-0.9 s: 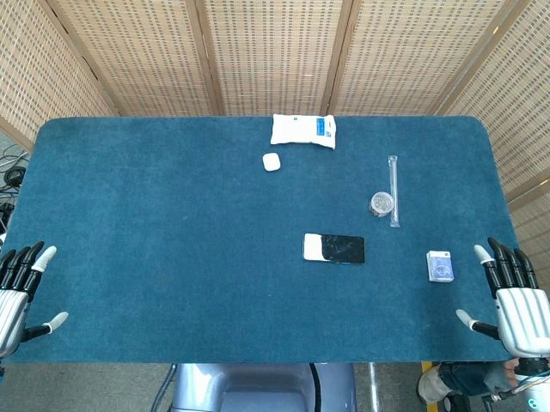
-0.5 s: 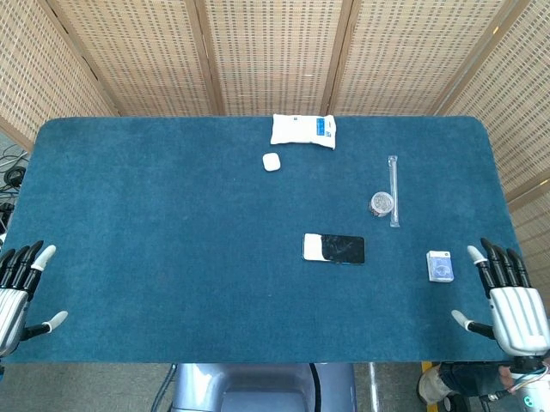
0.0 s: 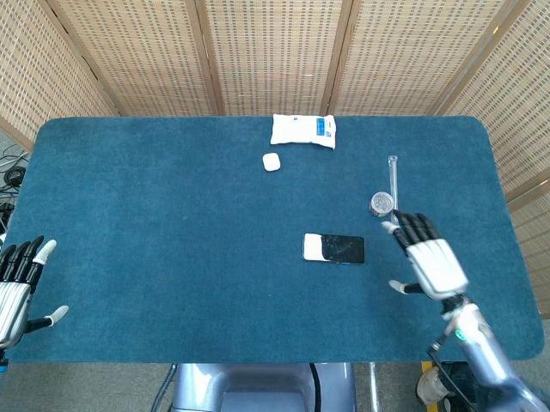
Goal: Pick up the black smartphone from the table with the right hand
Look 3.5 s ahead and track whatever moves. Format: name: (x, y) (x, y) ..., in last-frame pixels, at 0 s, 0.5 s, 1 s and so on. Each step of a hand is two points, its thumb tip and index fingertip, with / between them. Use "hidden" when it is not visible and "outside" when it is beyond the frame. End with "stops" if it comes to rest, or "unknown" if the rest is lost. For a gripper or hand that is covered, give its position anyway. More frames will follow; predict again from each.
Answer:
black smartphone with teal back: (333, 249) (333, 249) (333, 249) (333, 249) (327, 248) (310, 246) (297, 242) (328, 241)
right robot hand: (391, 282)/(384, 224) (333, 262)/(324, 217) (319, 266)/(314, 223) (319, 264)/(316, 225) (314, 264)/(312, 226) (301, 262)/(300, 225) (300, 262)/(298, 221) (336, 262)/(340, 211)

